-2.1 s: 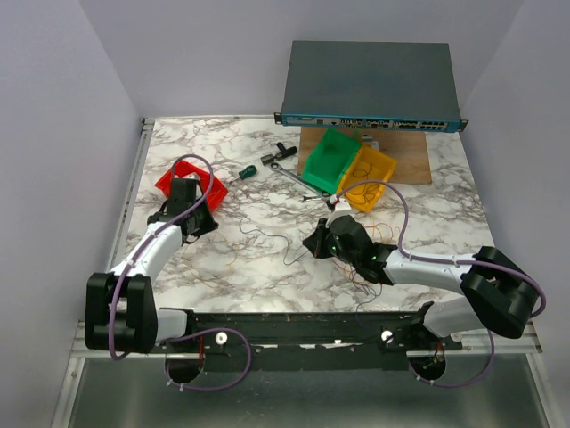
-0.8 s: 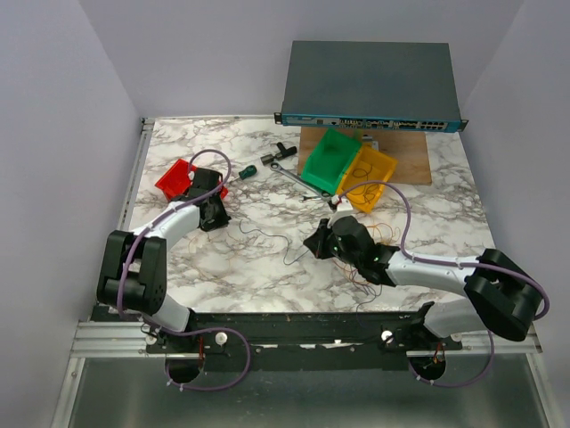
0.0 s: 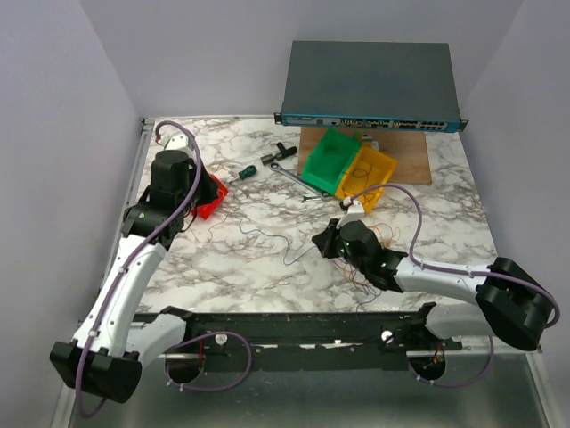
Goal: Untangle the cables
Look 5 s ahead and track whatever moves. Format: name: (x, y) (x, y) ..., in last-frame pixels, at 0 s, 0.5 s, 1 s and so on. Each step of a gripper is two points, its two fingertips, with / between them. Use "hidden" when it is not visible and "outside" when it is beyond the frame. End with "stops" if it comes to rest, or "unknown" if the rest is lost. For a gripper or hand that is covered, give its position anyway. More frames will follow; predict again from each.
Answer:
green bin: (330, 160) (330, 160) (330, 160) (330, 160) (334, 164) (327, 189) (320, 205) (320, 206) (318, 206) (314, 206) (311, 206)
yellow bin: (366, 177) (366, 177) (366, 177) (366, 177) (371, 178) (367, 196) (362, 207) (362, 208) (360, 207) (356, 207) (352, 208)
yellow cable: (207, 224) (262, 157) (314, 156) (310, 160) (312, 161) (323, 177) (332, 185) (328, 205) (319, 210) (311, 212) (309, 208)
coiled black cable: (362, 182) (362, 182) (362, 182) hidden hidden hidden (359, 215) (359, 215) (357, 214) (354, 213) (350, 215)
robot's left gripper: (218, 184)/(218, 184) (271, 167)/(271, 167) (315, 161)/(315, 161) (302, 167)/(302, 167) (307, 167)/(307, 167) (328, 173)/(328, 173) (338, 181)/(338, 181) (331, 190)/(331, 190) (321, 193)/(321, 193) (313, 196)/(323, 200) (303, 176)/(320, 183)
robot's right gripper: (314, 237)/(314, 237) (329, 227)/(329, 227) (349, 185)/(364, 194) (332, 176)/(351, 186) (344, 181)/(350, 183) (332, 207)/(354, 215) (348, 195)/(372, 206) (354, 198)/(377, 209) (353, 201)/(377, 211) (354, 204)/(379, 214) (343, 214)/(367, 217)

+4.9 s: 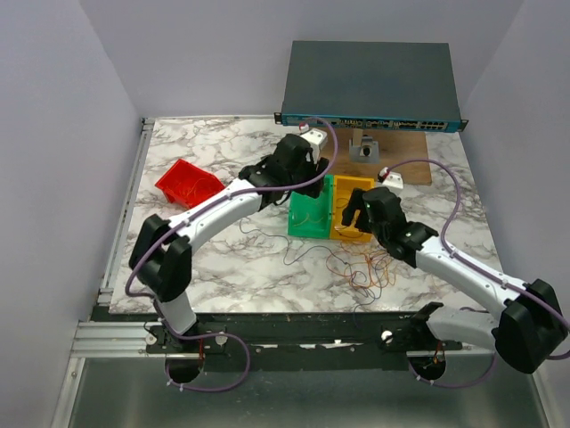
green bin: (311, 206) (311, 206) (301, 186) stops
yellow bin: (352, 208) (352, 208) (342, 186) (340, 181) stops
yellow cable: (309, 209) (311, 204) (302, 185) stops
yellow cable: (381, 255) (381, 255) (381, 255) (381, 255) (381, 255) (367, 239) (351, 227) (340, 201) (338, 187) (343, 214) (341, 226)
coiled black cable: (350, 215) hidden hidden (341, 189) stops
robot's left gripper: (305, 179)/(321, 186) (271, 208)/(289, 217) (269, 229)/(286, 238) (285, 241)/(299, 250) (293, 245)/(305, 255) (289, 241)/(302, 253) (289, 228)/(302, 244) (333, 222)/(343, 236) (352, 232)/(352, 232) (338, 228)/(338, 228) (334, 220)/(334, 220)
robot's right gripper: (345, 212)/(370, 216) (329, 230)/(344, 230) (319, 211)/(326, 211) (332, 210)/(359, 215) (369, 235)/(397, 248) (360, 214)/(361, 214) (328, 186)/(328, 186) (331, 159)/(331, 159) (346, 148)/(347, 148) (368, 173)/(368, 173) (354, 208)/(373, 210)

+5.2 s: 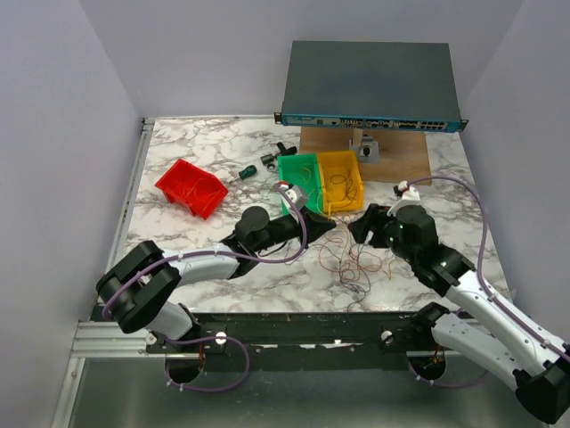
yellow cable: (339, 230) (339, 229) (330, 221) (319, 212) (315, 208) (308, 203) (284, 203) (277, 203) (277, 205) (255, 216) (250, 214)
robot's left gripper: (336, 223)/(336, 223) (343, 229)/(343, 229) (330, 218)/(330, 218) (318, 211)/(318, 211) (321, 216)/(321, 216) (314, 194)/(314, 194) (270, 180)/(270, 180) (268, 190)/(268, 190) (256, 169)/(256, 169) (220, 160)/(220, 160) (222, 165)/(222, 165)
robot's right gripper: (350, 224)/(370, 226) (339, 231)/(357, 229) (390, 215)/(390, 215) (379, 215)/(406, 228) (337, 231)/(360, 236) (363, 245)/(378, 256) (375, 222)/(398, 234) (314, 247)/(330, 237) (306, 245)/(316, 240) (333, 238)/(355, 238) (293, 256)/(308, 245)

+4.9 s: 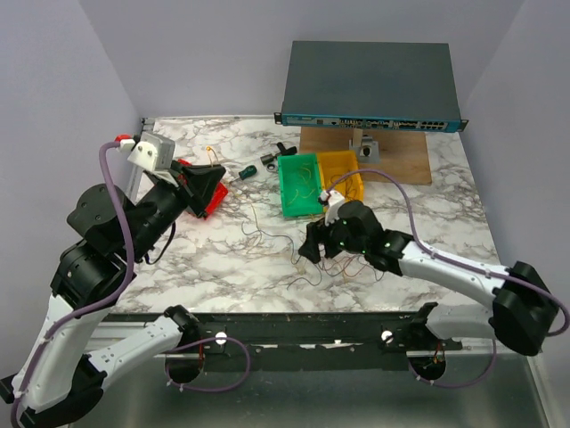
yellow cable: (251, 215) (243, 210) (256, 221) (290, 221) (298, 209) (303, 194) (304, 185) (304, 187) (304, 191) stops
robot's left gripper: (224, 166)/(224, 166) (216, 165)/(216, 165) (250, 193)/(250, 193) (285, 222)/(285, 222) (297, 203)/(297, 203) (304, 174)/(304, 174) (292, 168)/(292, 168) (300, 177)/(300, 177) (304, 185)/(304, 185) (309, 185)/(309, 185) (297, 188)/(305, 189)
robot's right gripper: (299, 252)/(316, 241) (292, 268)/(294, 266) (289, 244)/(289, 244) (292, 209)/(292, 209) (290, 191)/(290, 191) (298, 158)/(299, 158) (282, 146)/(282, 146) (297, 162)/(297, 162) (304, 175)/(308, 176) (315, 173)/(328, 176) (316, 187)/(331, 188)

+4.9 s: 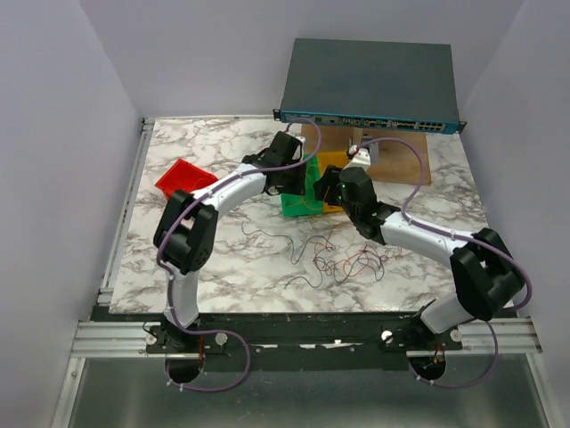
green bin: (300, 185) (300, 185) (299, 185) (297, 185) (294, 186) (295, 188) (295, 190) (295, 192) (296, 195) stops
yellow cable: (304, 184) (304, 184) (302, 184) (299, 185) (297, 185) (297, 188) (297, 190) (298, 192) (298, 194) stops
robot's left gripper: (298, 192)/(304, 193) (288, 181)/(301, 183) (282, 197)/(295, 199) (282, 193)/(295, 196) (281, 193)/(295, 196) (283, 194)/(298, 197) (293, 204)/(311, 208) (299, 201)/(314, 204) (300, 197)/(311, 199) (298, 196)/(309, 198) (298, 192)/(309, 194)
robot's right gripper: (315, 184)/(331, 186) (325, 185)/(342, 189) (327, 187)/(338, 191) (321, 181)/(331, 185) (321, 183)/(327, 186) (322, 180)/(325, 182) (329, 193)/(341, 198) (334, 200)/(345, 202) (336, 207)/(345, 208) (332, 214)/(340, 214) (324, 216)/(332, 216)

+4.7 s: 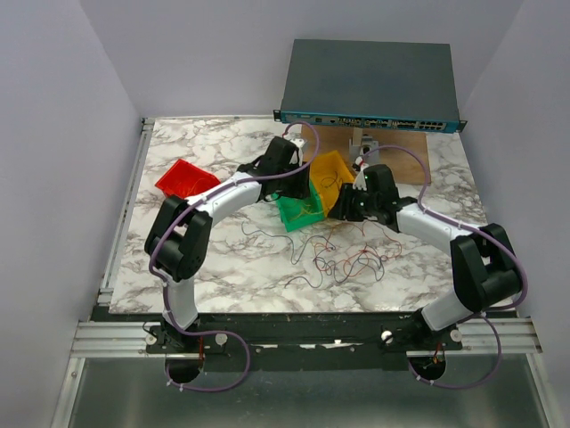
yellow cable: (305, 203) (303, 203) (301, 203) (299, 202) (297, 202) (296, 202) (294, 202) (291, 203) stops
robot's left gripper: (298, 192)/(309, 195) (298, 192)/(309, 194) (298, 190)/(308, 192) (291, 185)/(302, 187) (276, 189)/(287, 191) (274, 193)/(285, 195) (258, 192)/(270, 192) (257, 189)/(269, 188) (239, 195)/(254, 192) (239, 192)/(254, 189) (248, 188)/(263, 187)
robot's right gripper: (328, 215)/(336, 216) (320, 216)/(328, 216) (311, 216)/(319, 217) (310, 215)/(310, 215) (299, 165)/(299, 165) (287, 182)/(287, 182) (277, 205)/(277, 205) (268, 197)/(268, 197) (256, 195)/(256, 195) (260, 202)/(266, 203) (266, 192)/(287, 194)

